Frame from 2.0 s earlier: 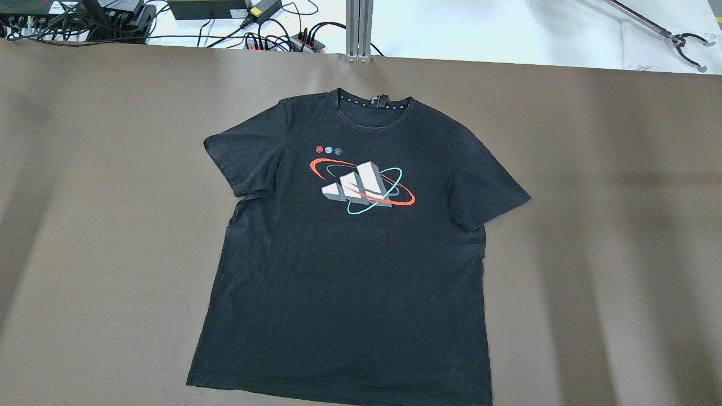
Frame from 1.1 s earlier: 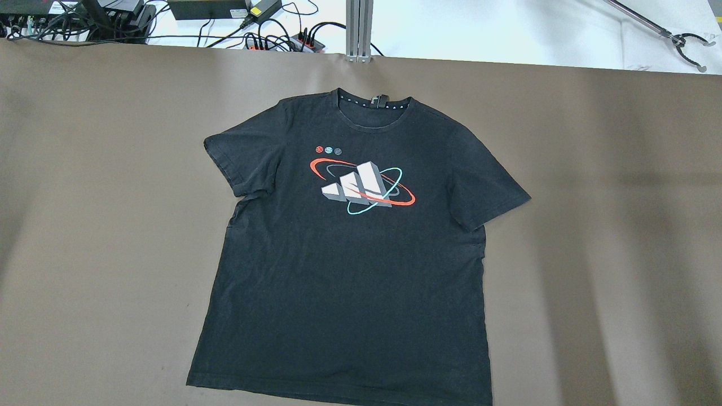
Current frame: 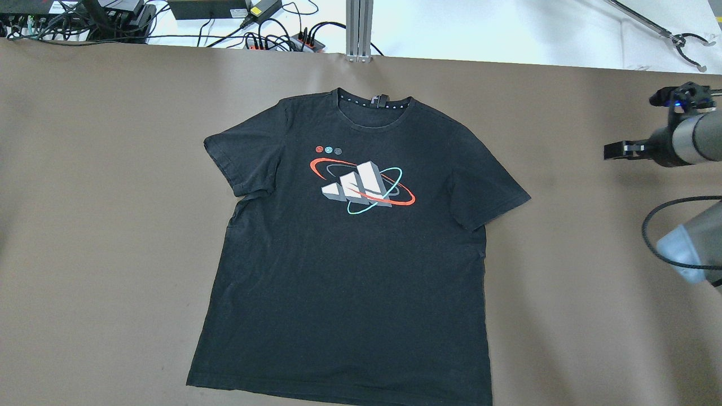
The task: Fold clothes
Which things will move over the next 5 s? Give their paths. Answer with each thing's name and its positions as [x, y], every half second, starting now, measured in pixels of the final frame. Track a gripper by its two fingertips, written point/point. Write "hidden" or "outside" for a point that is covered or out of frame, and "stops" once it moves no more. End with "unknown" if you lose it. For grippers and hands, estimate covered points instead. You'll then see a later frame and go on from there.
robot's left gripper: outside outside outside outside outside outside outside outside outside [48, 96]/[79, 105] [171, 125]/[191, 130]
robot's right gripper: [604, 156]/[645, 156] [536, 181]/[570, 189] [523, 187]/[552, 196] [520, 191]/[546, 199] [519, 195]/[541, 201] [513, 190]/[513, 191] [462, 177]/[463, 177] [447, 174]/[447, 174] [429, 175]/[446, 179] [425, 183]/[461, 192] [443, 194]/[480, 203]

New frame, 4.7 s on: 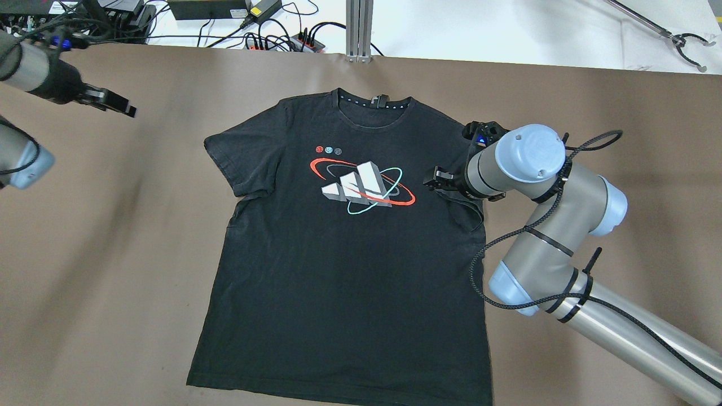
robot's left gripper: [106, 107]/[132, 113] [187, 129]/[205, 134] [201, 142]/[214, 146] [201, 141]/[214, 145] [213, 143]/[216, 144] [231, 128]/[232, 129] [277, 137]/[278, 137] [300, 134]/[302, 135] [288, 163]/[309, 164] [246, 217]/[280, 216] [240, 239]/[274, 237]
robot's right gripper: [431, 188]/[469, 197] [444, 195]/[482, 205] [445, 197]/[483, 207] [445, 197]/[483, 206] [449, 200]/[487, 209] [450, 200]/[488, 210] [453, 201]/[490, 210] [454, 201]/[491, 210] [451, 201]/[488, 211] [454, 250]/[491, 265] [473, 337]/[500, 354]

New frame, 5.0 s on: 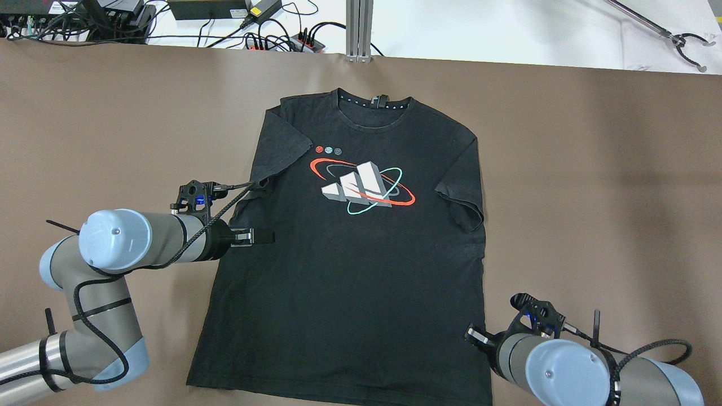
robot's left gripper: [240, 240]/[274, 237] [239, 241]/[273, 238] [238, 241]/[272, 238] [238, 242]/[272, 239] [199, 312]/[232, 305] [198, 363]/[223, 358] [189, 370]/[211, 365] [187, 379]/[209, 375] [197, 380]/[198, 379] [189, 395]/[190, 395] [208, 379]/[209, 378]
robot's right gripper: [474, 340]/[500, 357] [476, 388]/[499, 404] [478, 404]/outside outside outside outside outside outside outside outside [491, 401]/[492, 402]

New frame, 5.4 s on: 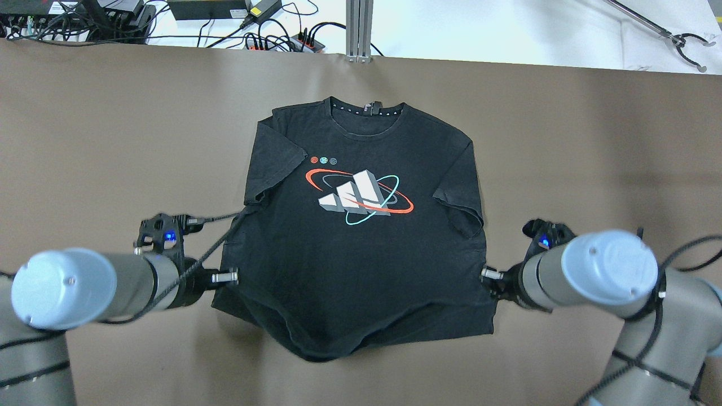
black printed T-shirt: [360, 229] [364, 196] [364, 187] [364, 180] [364, 176] [363, 176] [363, 176] [363, 176] [366, 182] [388, 230] [403, 275]
robot's left gripper: [233, 283]/[234, 283] [208, 199]/[209, 199] [197, 172]/[198, 172] [225, 127]/[226, 127] [239, 102]/[241, 102] [228, 101]/[251, 98] [224, 105]/[251, 101] [223, 105]/[250, 100] [227, 106]/[254, 102] [234, 109]/[261, 104] [243, 118]/[270, 112]
robot's right gripper: [495, 301]/[496, 302] [531, 204]/[532, 204] [534, 160]/[535, 160] [514, 137]/[515, 138] [500, 126]/[502, 126] [472, 115]/[502, 128] [475, 180]/[510, 195] [471, 221]/[496, 234] [488, 248]/[488, 248] [477, 335]/[478, 335] outside

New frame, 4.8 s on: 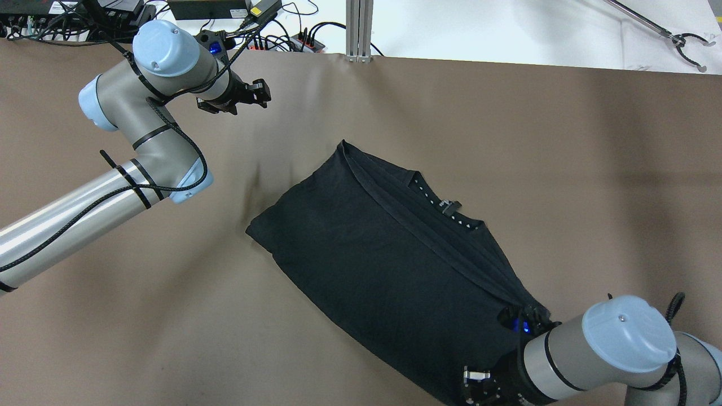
black printed T-shirt: [402, 270] [404, 281] [404, 281] [404, 281] [391, 269] [372, 250] [353, 232] [342, 221] stops
robot's left gripper: [238, 111]/[265, 105] [253, 143]/[280, 135] [252, 221]/[280, 213] [248, 249]/[276, 242] [258, 240]/[270, 237] [229, 176]/[229, 176] [275, 106]/[275, 106] [298, 79]/[301, 79] [273, 73]/[302, 70] [262, 78]/[298, 75] [264, 82]/[299, 79]
robot's right gripper: [466, 405]/outside outside outside outside outside [424, 405]/outside [421, 377]/[464, 393] [422, 354]/[462, 370] [399, 314]/[439, 330] [386, 309]/[421, 311] [378, 313]/[405, 310]

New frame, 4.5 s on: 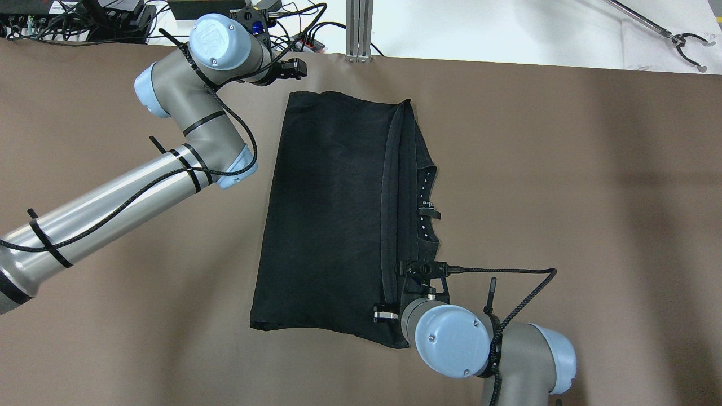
black printed T-shirt: [342, 220] [342, 220] [342, 220] [342, 220] [347, 230] [360, 254] stops
robot's left gripper: [262, 79]/[298, 76] [264, 82]/[299, 79] [261, 88]/[297, 85] [261, 91]/[296, 87] [264, 93]/[299, 89] [267, 97]/[303, 92] [266, 99]/[301, 94] [266, 99]/[301, 94] [269, 100]/[304, 95] [275, 107]/[310, 101] [277, 109]/[312, 103]
robot's right gripper: [386, 310]/[419, 311] [378, 313]/[404, 310] [387, 312]/[397, 310] [394, 312]/[394, 312] [415, 314]/[415, 314] [432, 363]/[434, 362] [416, 350]/[441, 353] [401, 325]/[424, 359] [409, 338]/[422, 365] [410, 346]/[426, 379] [411, 343]/[428, 376]

